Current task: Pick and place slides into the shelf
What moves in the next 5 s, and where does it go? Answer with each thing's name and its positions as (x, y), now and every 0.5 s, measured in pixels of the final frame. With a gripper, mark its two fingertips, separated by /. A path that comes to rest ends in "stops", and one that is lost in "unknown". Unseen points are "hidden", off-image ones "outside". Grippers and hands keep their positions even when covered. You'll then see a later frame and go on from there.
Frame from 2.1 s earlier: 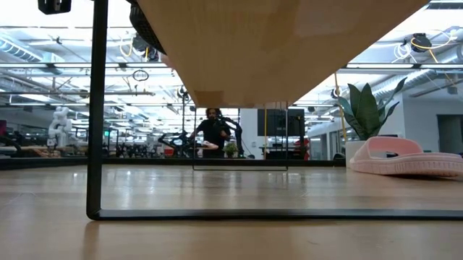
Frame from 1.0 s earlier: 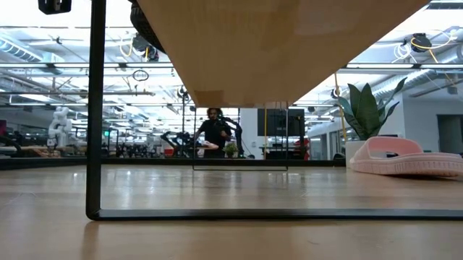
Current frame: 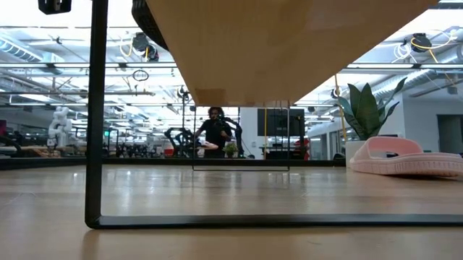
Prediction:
pink slide sandal: hidden hidden hidden hidden hidden (233, 58) (231, 58) (223, 58) stops
wooden shelf with black metal legs: (260, 73) (260, 73) (262, 73) (263, 73) (264, 73) (264, 73) (264, 73) (253, 74) stops
black shoe: (224, 13) (224, 13) (225, 13) (227, 13) (228, 12) (228, 12) (228, 12) (216, 9) stops

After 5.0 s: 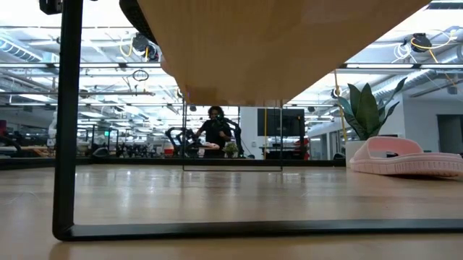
right gripper: outside outside outside (403, 115)/(398, 113) (390, 115)/(385, 113) (385, 122)/(380, 121) (380, 129)/(375, 128) (376, 135)/(371, 134) (373, 139)/(368, 137) (370, 143)/(365, 141) (370, 147)/(364, 144)

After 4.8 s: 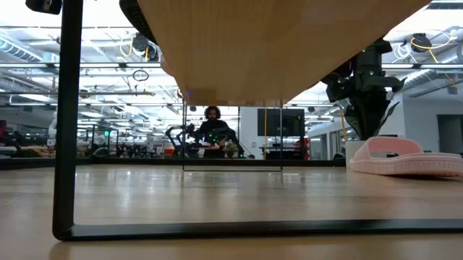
right gripper: (368, 145)/(363, 143) (373, 149)/(366, 146) (377, 150)/(367, 147) (375, 149)/(367, 146) (374, 152)/(366, 149) (373, 152)/(367, 149) (372, 148)/(367, 146) (370, 150)/(366, 148) (370, 151)/(365, 148) (372, 152)/(367, 149) (374, 152)/(367, 149)

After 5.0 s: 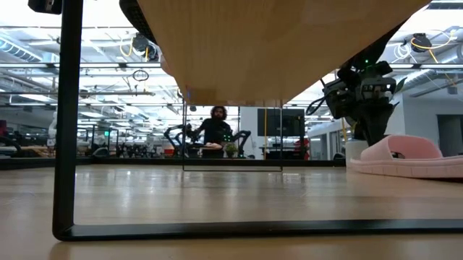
pink slide sandal: (412, 159) (412, 159) (414, 159) (417, 159) (419, 159) (423, 159) (430, 159) stops
right gripper: (374, 152)/(367, 149) (375, 152)/(368, 149) (378, 154)/(366, 150) (382, 155)/(367, 149) (384, 155)/(367, 148) (385, 155)/(366, 149) (392, 157)/(370, 149) (393, 157)/(370, 149) (394, 156)/(371, 148) stops

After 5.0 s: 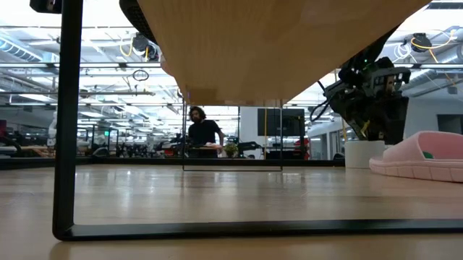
pink slide sandal: (433, 159) (433, 159) (434, 159) (436, 159) (438, 158) (441, 157) (452, 159) (451, 157) (441, 149) (418, 140) (392, 124)
right gripper: (395, 152)/(372, 144) (395, 152)/(370, 143) (403, 154)/(377, 145) (409, 156)/(382, 149) (411, 157)/(384, 150) (414, 155)/(385, 150) (421, 157)/(395, 155) (415, 149)/(391, 147) (402, 131)/(384, 128) (387, 107)/(373, 103) (372, 89)/(359, 87)

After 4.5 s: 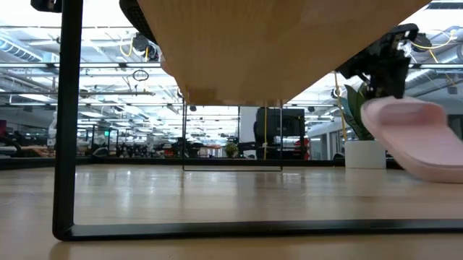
pink slide sandal: (418, 140) (392, 124) (366, 108) (342, 90) (322, 61) (313, 53) hidden hidden hidden hidden hidden
right gripper: (387, 107)/(373, 103) (372, 89)/(359, 87) (357, 72)/(345, 70) (340, 52)/(330, 51) (320, 24)/(311, 23) (311, 17)/(302, 15) outside outside outside outside outside

